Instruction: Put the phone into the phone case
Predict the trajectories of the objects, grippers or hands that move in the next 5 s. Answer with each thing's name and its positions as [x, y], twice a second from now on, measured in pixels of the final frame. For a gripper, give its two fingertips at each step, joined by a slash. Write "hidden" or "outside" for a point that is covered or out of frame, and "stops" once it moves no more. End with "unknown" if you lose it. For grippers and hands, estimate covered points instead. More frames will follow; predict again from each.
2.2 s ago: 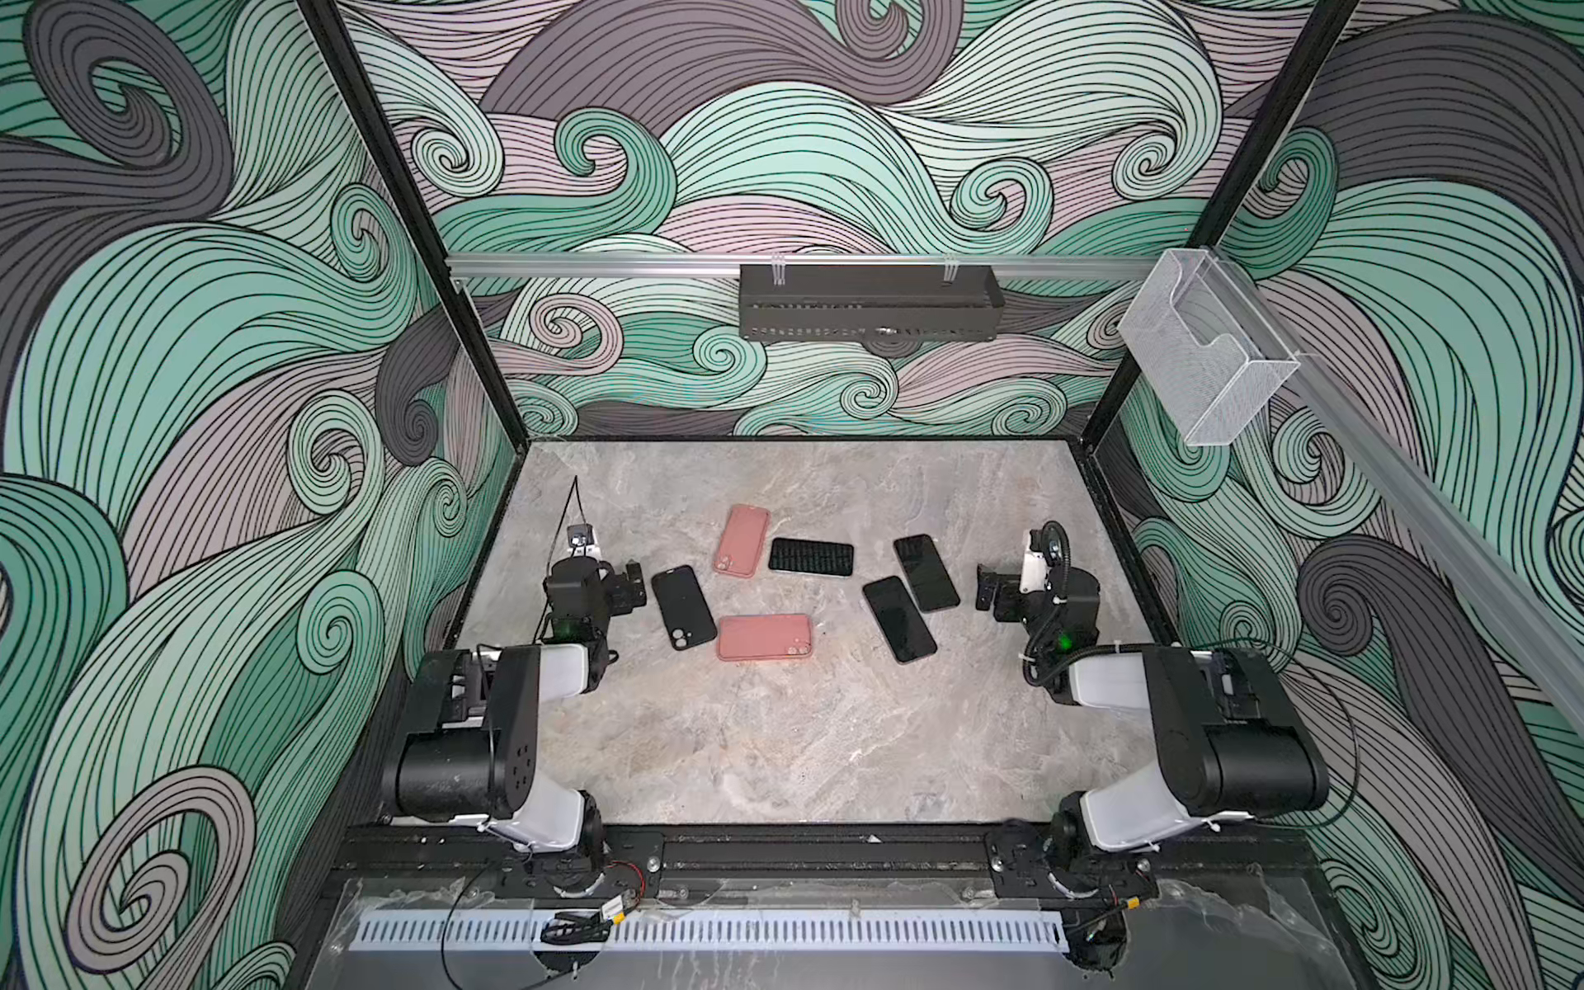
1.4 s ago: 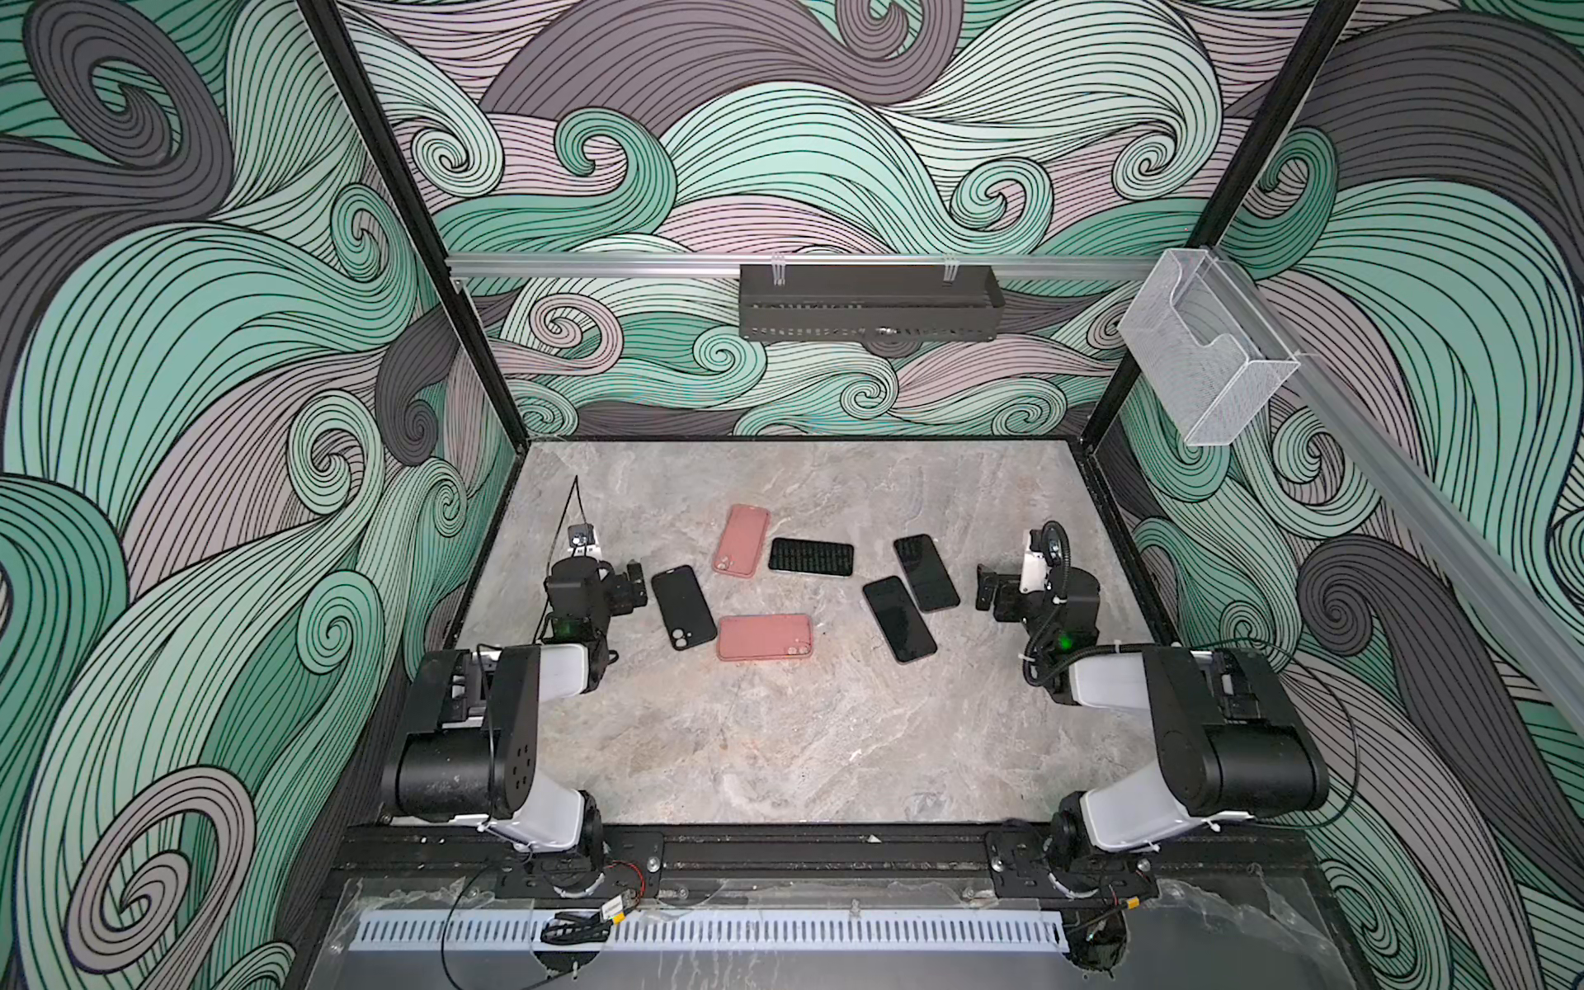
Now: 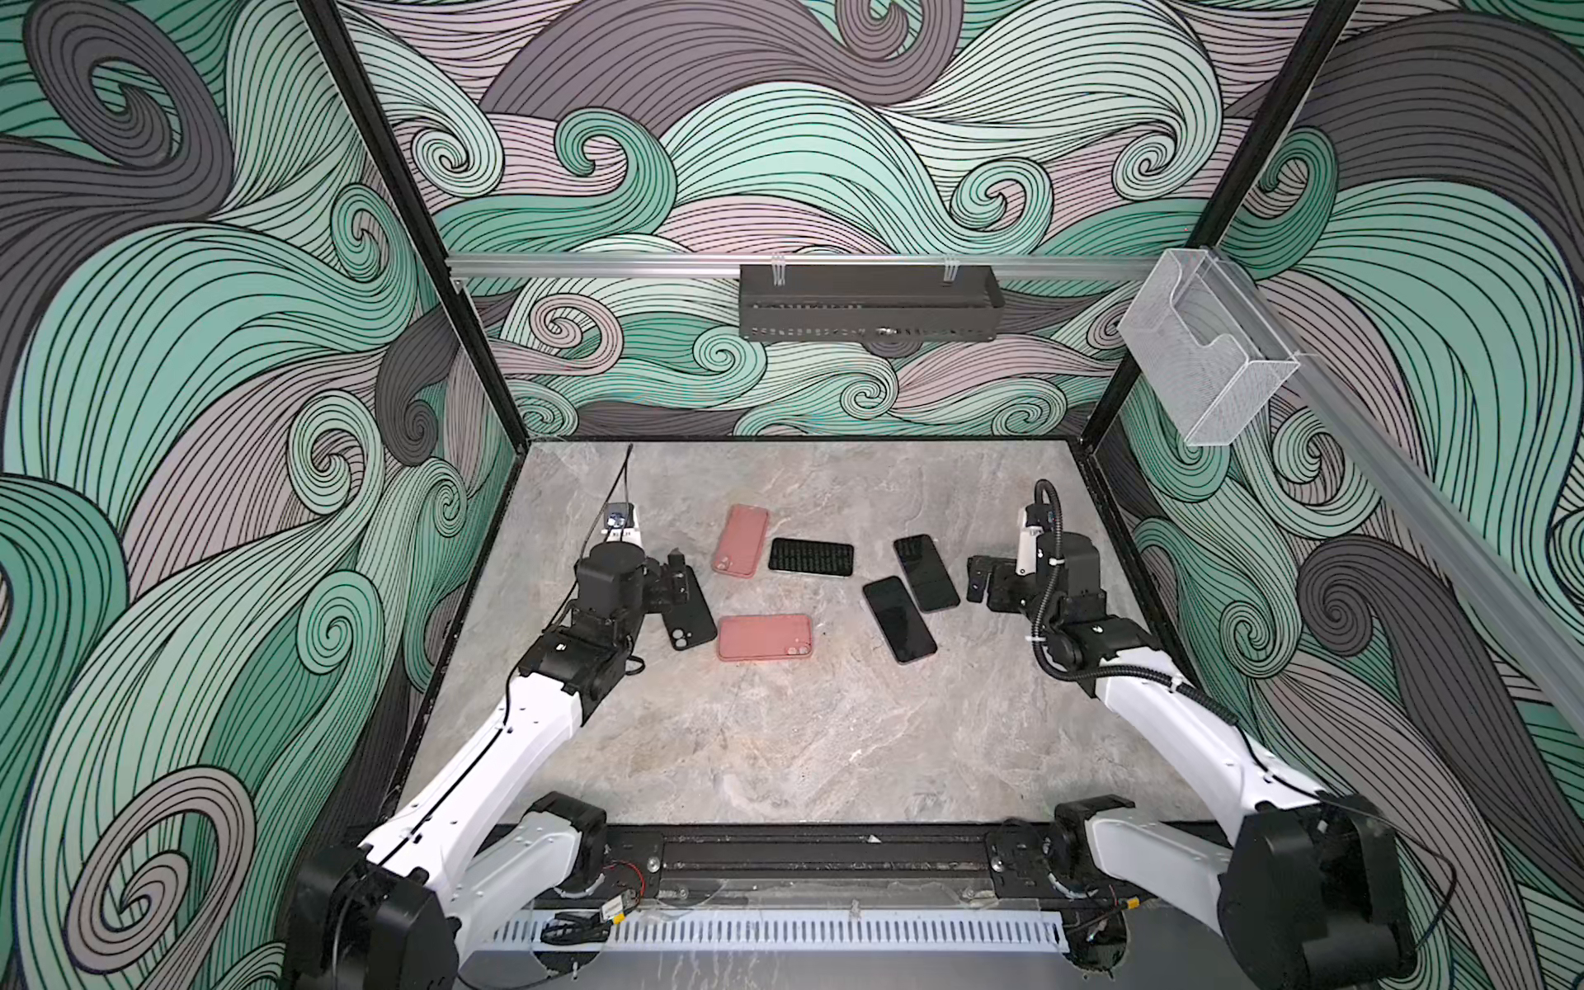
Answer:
pink phone case: [762, 636] [762, 636] [762, 636] [762, 636] [762, 636] [768, 638] [774, 641] [790, 650] [809, 662] [819, 668] [822, 668]
robot's left gripper: [610, 556]/[673, 552] [664, 620]/[713, 612] [704, 664]/[736, 657] [716, 651]/[739, 647] [718, 639]/[734, 636] [711, 648]/[726, 646] [724, 652]/[727, 652] [742, 660]/[744, 660] [767, 657]/[769, 658] [763, 661]/[788, 665] [778, 677]/[799, 676]
robot's right gripper: [972, 561]/[1033, 567] [927, 608]/[985, 603] [889, 633]/[934, 625] [865, 636]/[899, 632] [846, 641]/[877, 637] [847, 640]/[877, 636] [847, 640]/[878, 636] [848, 641]/[878, 636] [847, 651]/[875, 645] [847, 661]/[875, 655] [845, 665]/[868, 659]

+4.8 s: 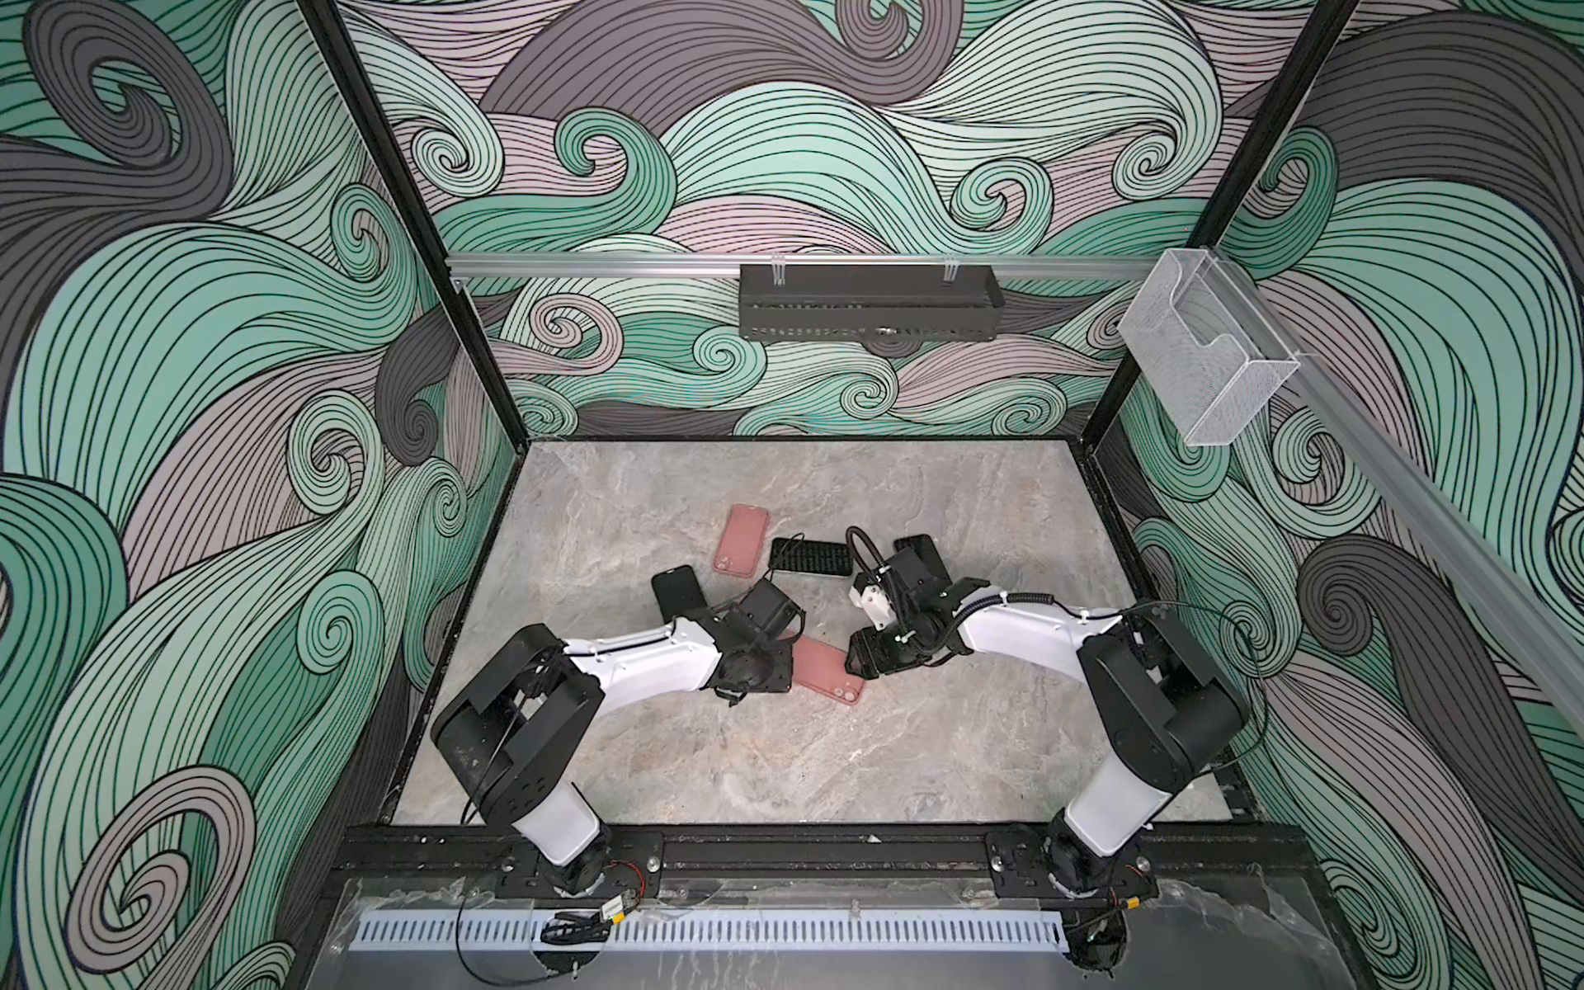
robot's left gripper: [762, 675]/[788, 675] [783, 678]/[799, 676] [788, 665]/[808, 663] [795, 654]/[815, 653] [762, 671]/[791, 667] [790, 733]/[814, 735] [804, 735]/[826, 736] [781, 718]/[803, 714] [760, 695]/[781, 689] [759, 673]/[780, 670] [752, 679]/[777, 677]
robot's right gripper: [847, 669]/[875, 662] [846, 668]/[863, 664] [836, 687]/[850, 683] [834, 716]/[847, 714] [842, 651]/[857, 648] [832, 632]/[849, 628] [824, 636]/[840, 632] [826, 641]/[840, 638] [840, 678]/[855, 674] [846, 690]/[862, 686] [853, 678]/[876, 675]

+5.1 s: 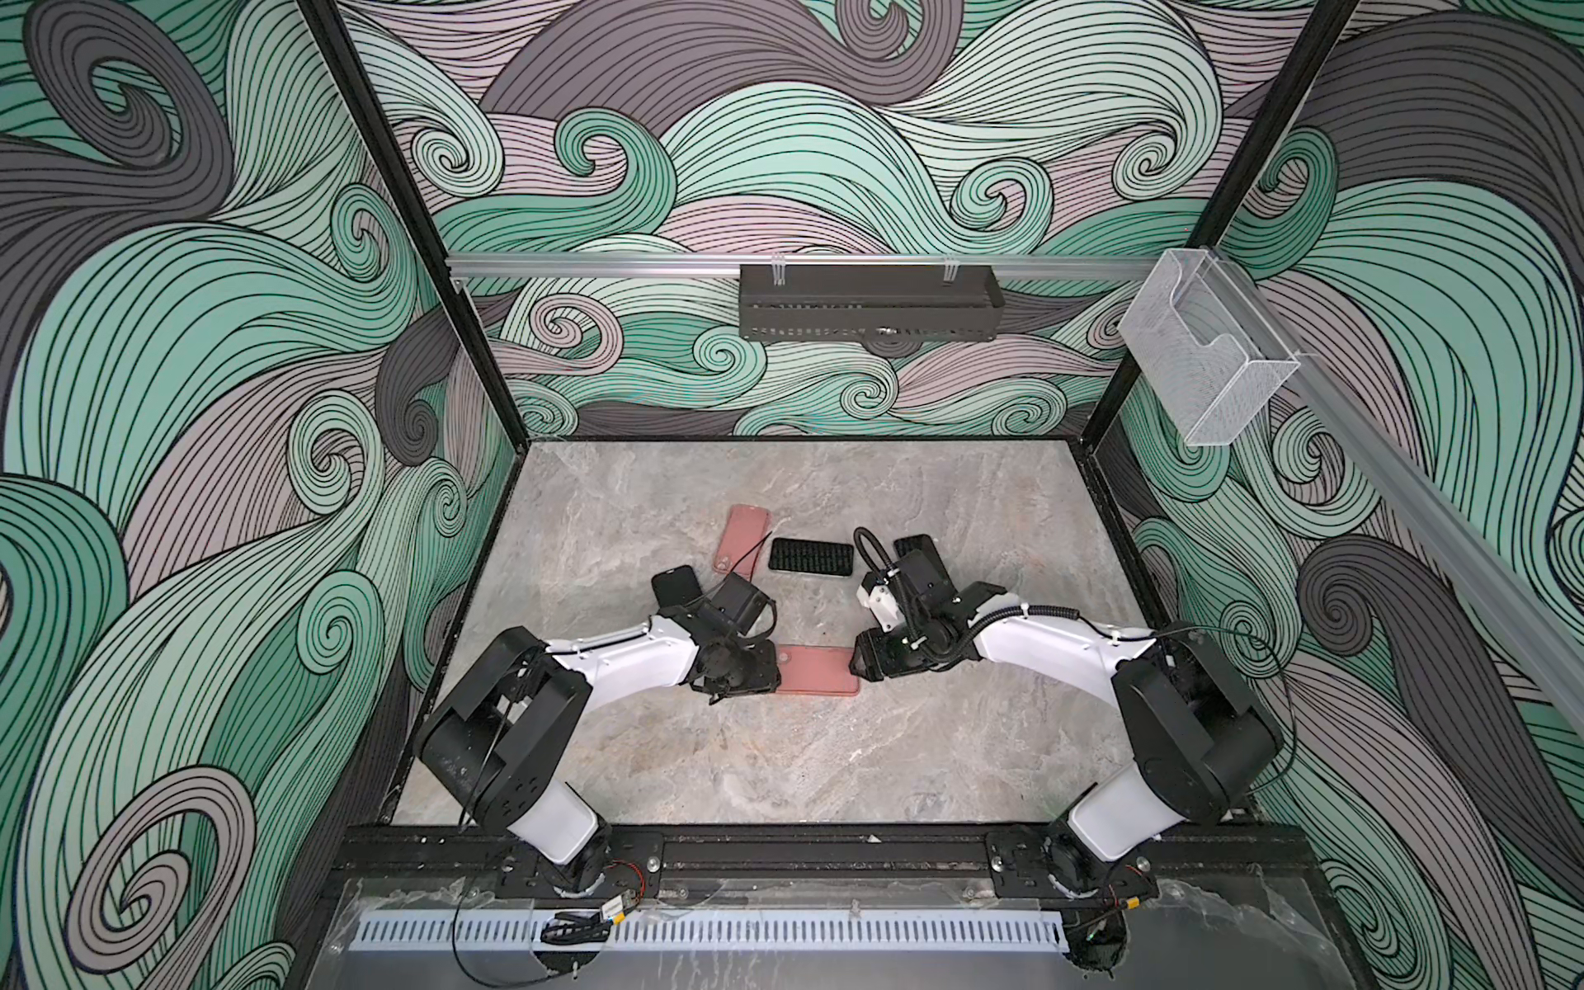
black smartphone: [898, 619] [898, 619] [898, 619] [898, 619] [898, 619] [898, 619] [898, 619] [899, 620] [898, 621] [887, 609] [868, 609]
robot's left gripper: [754, 684]/[780, 682] [763, 686]/[788, 682] [773, 689]/[796, 684] [745, 683]/[783, 674] [695, 662]/[745, 651] [660, 671]/[714, 658] [657, 675]/[711, 662] [659, 675]/[712, 662] [682, 669]/[733, 658] [728, 644]/[774, 633] [780, 632]/[816, 620]
robot's right gripper: [852, 670]/[879, 665] [872, 633]/[911, 626] [889, 634]/[936, 627] [892, 646]/[942, 638] [889, 646]/[938, 637] [887, 643]/[931, 630] [886, 643]/[925, 630] [886, 642]/[925, 631] [889, 645]/[927, 634] [880, 633]/[917, 623] [858, 632]/[891, 620]

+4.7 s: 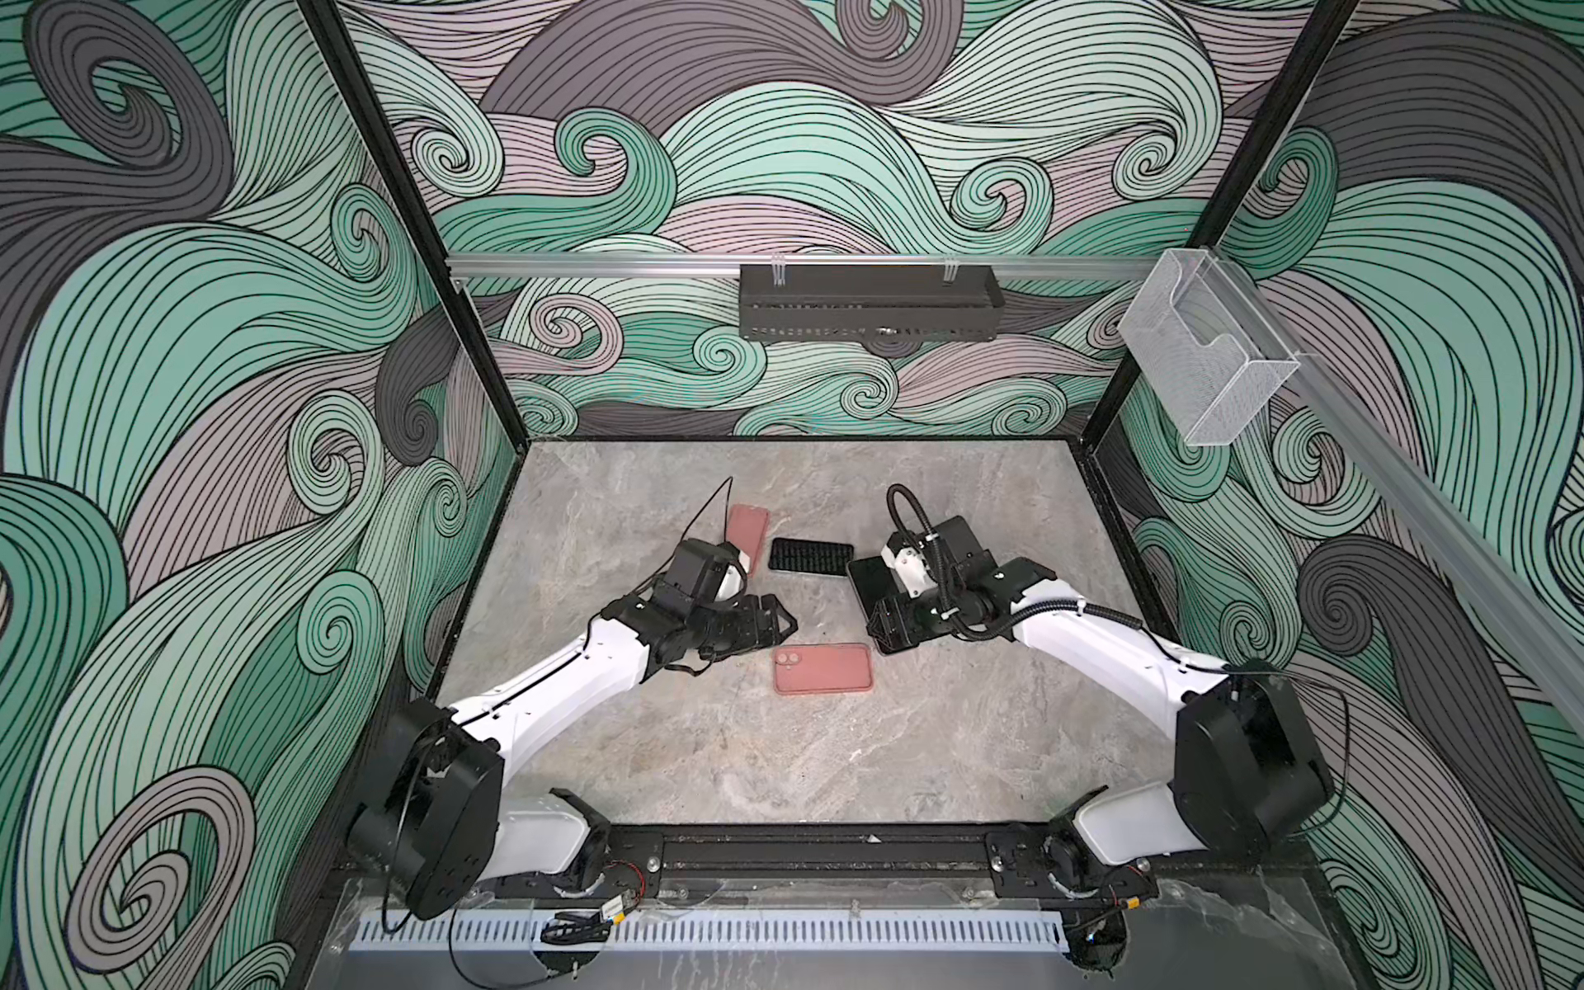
black smartphone: [881, 604] [857, 613] [844, 619] [837, 623] [832, 625] [832, 623] [823, 614] [808, 592] [805, 558] [809, 528] [809, 525]
robot's left gripper: [754, 638]/[795, 626] [791, 623]/[823, 612] [790, 611]/[815, 599] [797, 609]/[813, 599] [803, 602]/[811, 597] [805, 600]/[807, 599] [794, 585]/[796, 583] [771, 570]/[773, 569] [767, 540]/[769, 539] [766, 513]/[767, 512] [766, 510]/[766, 509]
robot's right gripper: [872, 630]/[907, 620] [848, 640]/[881, 627] [840, 648]/[870, 631] [834, 658]/[864, 638] [830, 666]/[859, 642] [830, 664]/[860, 639] [827, 658]/[868, 627] [831, 630]/[864, 619] [838, 586]/[856, 592] [840, 557]/[847, 563] [839, 544]/[842, 549]

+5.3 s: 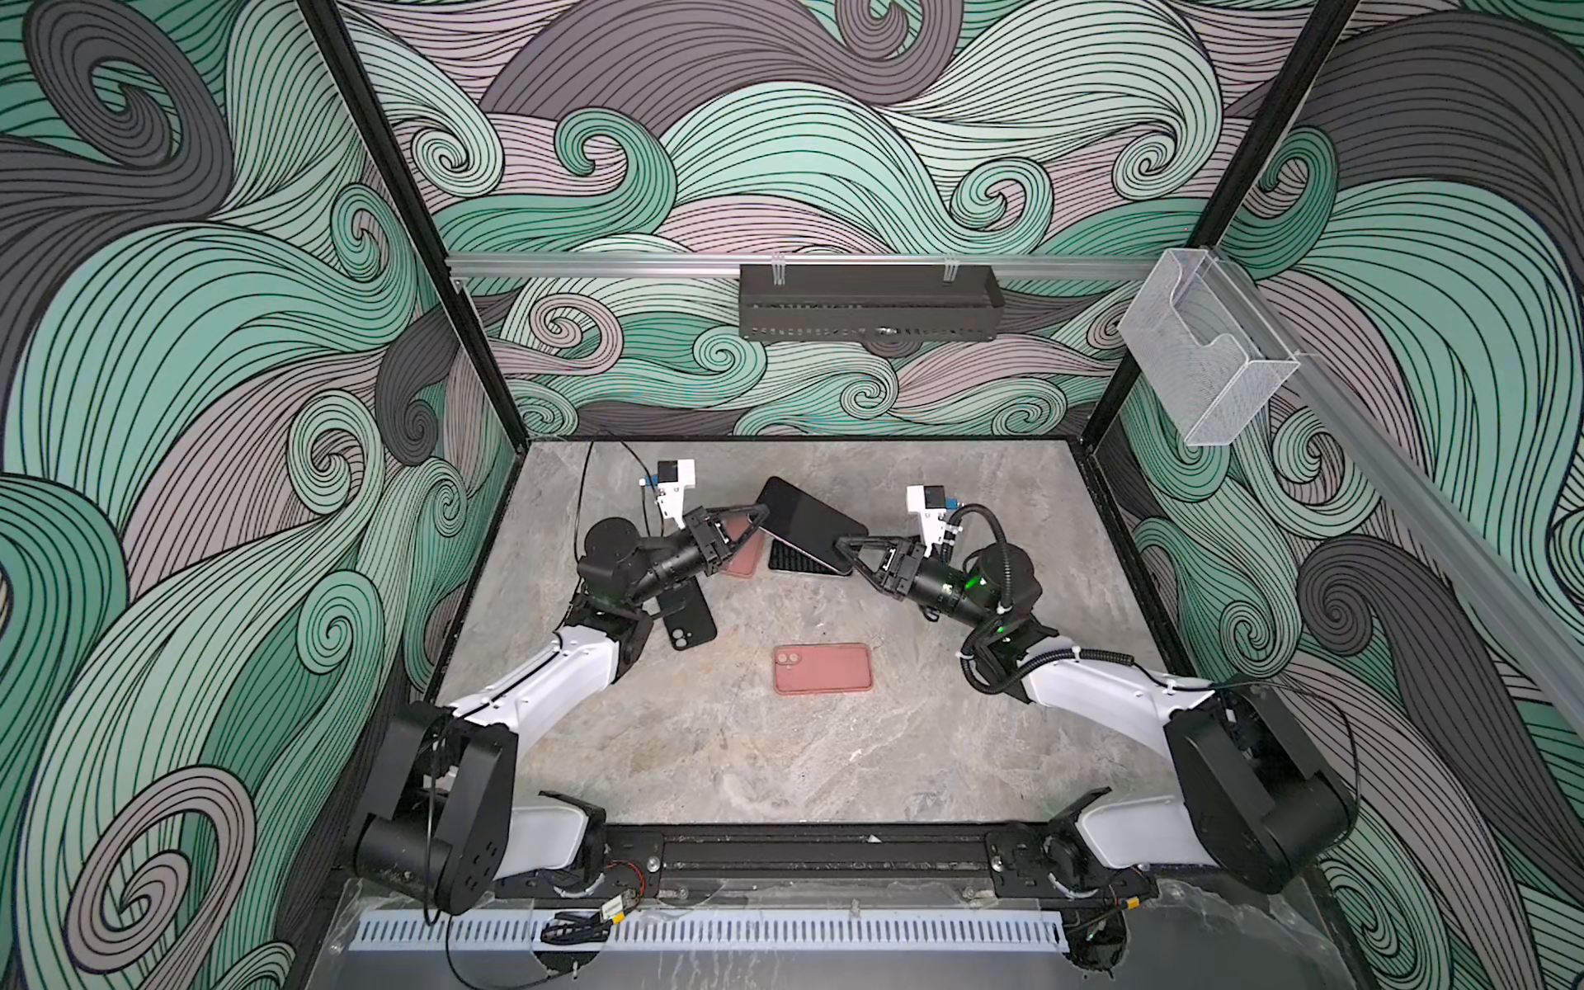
black smartphone: [809, 525] [808, 521] [804, 520] [812, 532] [830, 560] [842, 610] [843, 643] stops
robot's left gripper: [764, 510]/[764, 509] [760, 507]/[760, 506] [759, 510]/[760, 508] [754, 532]/[761, 521] [743, 572]/[761, 560] [741, 625]/[762, 612] [758, 668]/[780, 656] [763, 669]/[782, 661] stops
robot's right gripper: [839, 540]/[840, 544] [841, 536]/[841, 538] [840, 531]/[840, 532] [846, 537]/[847, 538] [862, 558]/[864, 559] [873, 609]/[875, 610] [868, 634]/[871, 636] stops

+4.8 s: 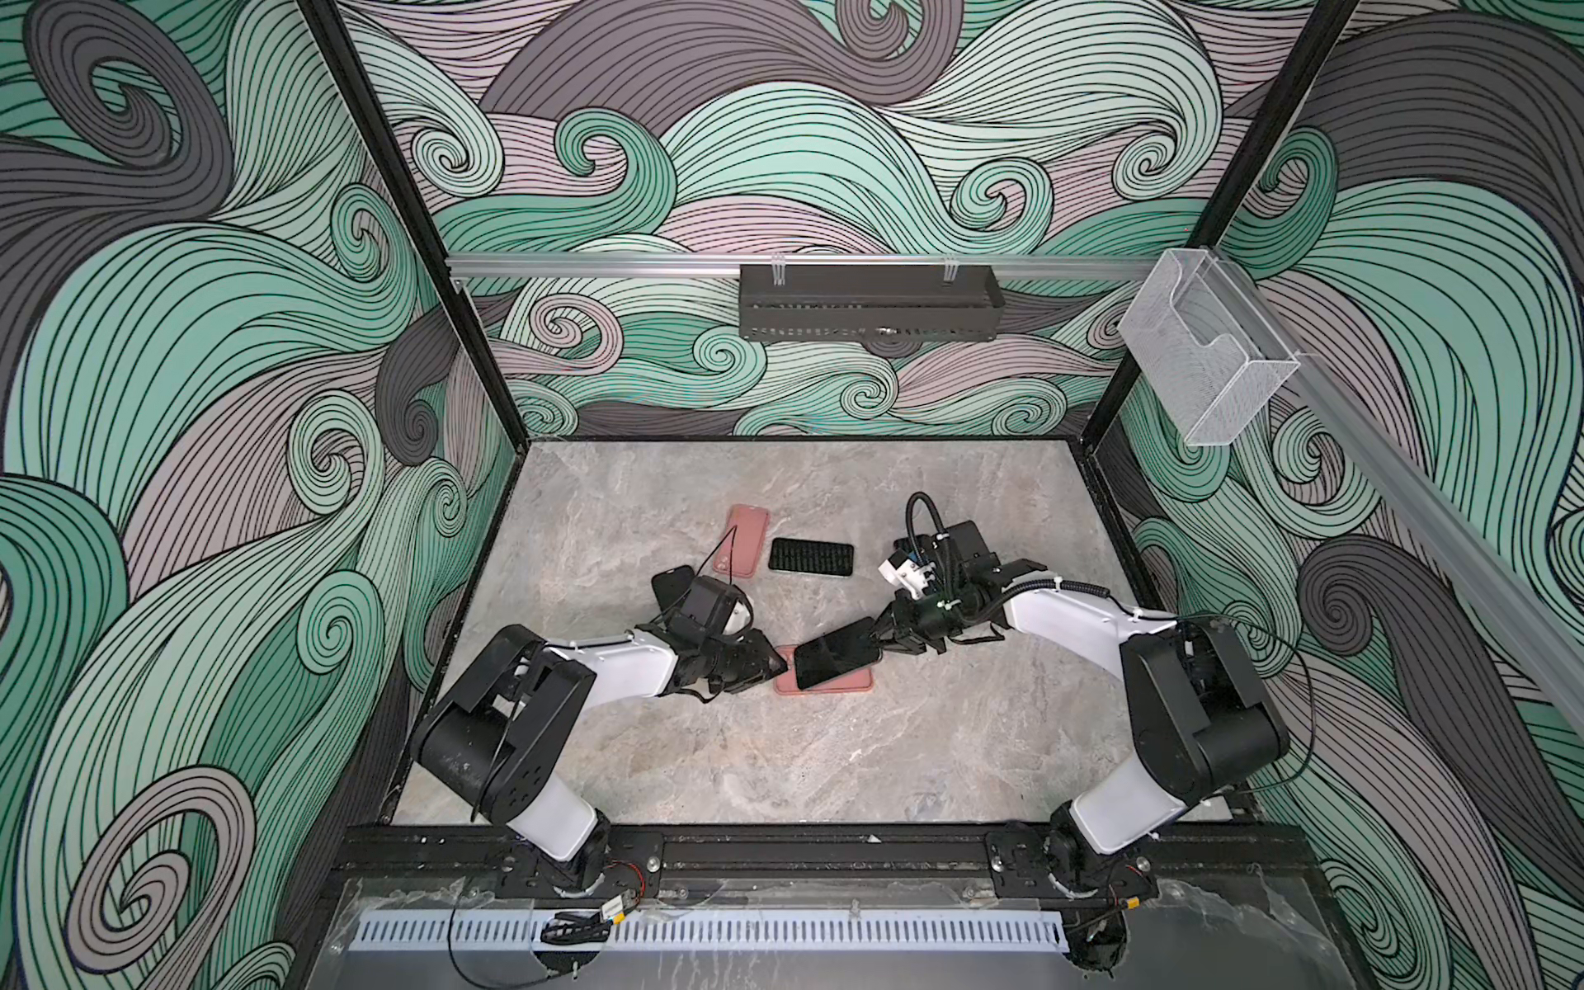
robot's right gripper: [863, 642]/[866, 643] [859, 645]/[862, 647] [855, 646]/[858, 648] [851, 647]/[853, 648] [852, 650]/[857, 653] [854, 662]/[865, 666] [855, 667]/[868, 669] [853, 670]/[872, 672] [853, 671]/[876, 673] [859, 672]/[886, 673] [864, 671]/[890, 671]

